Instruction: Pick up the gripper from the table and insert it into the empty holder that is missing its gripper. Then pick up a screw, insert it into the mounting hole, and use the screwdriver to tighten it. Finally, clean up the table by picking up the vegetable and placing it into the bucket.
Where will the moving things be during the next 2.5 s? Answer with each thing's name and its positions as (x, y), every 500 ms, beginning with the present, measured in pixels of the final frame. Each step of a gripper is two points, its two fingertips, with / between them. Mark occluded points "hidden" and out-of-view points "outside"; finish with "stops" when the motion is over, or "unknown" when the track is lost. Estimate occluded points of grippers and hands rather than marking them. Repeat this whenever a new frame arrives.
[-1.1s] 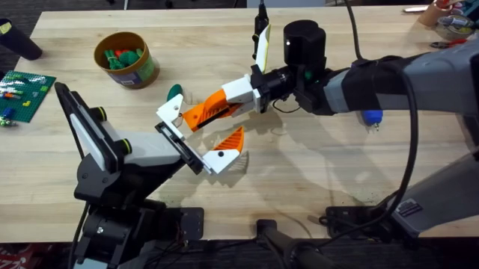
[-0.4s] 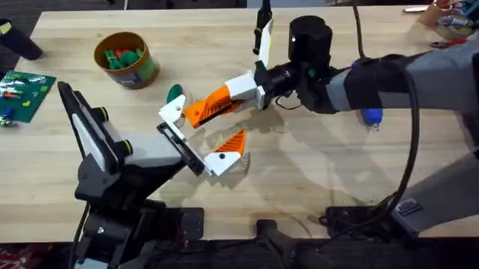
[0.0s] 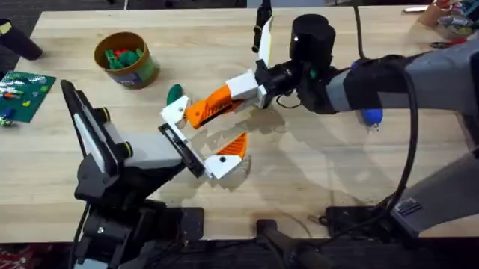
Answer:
left gripper: (187, 96)/(246, 132) (187, 96)/(247, 133) (191, 98)/(249, 137) (195, 100)/(250, 141) (195, 101)/(250, 141) (190, 99)/(246, 134)
right gripper: (197, 120)/(201, 122) (197, 120)/(201, 122) (198, 120)/(203, 123) (192, 123)/(197, 125) (187, 124)/(192, 126) (181, 122)/(187, 124)

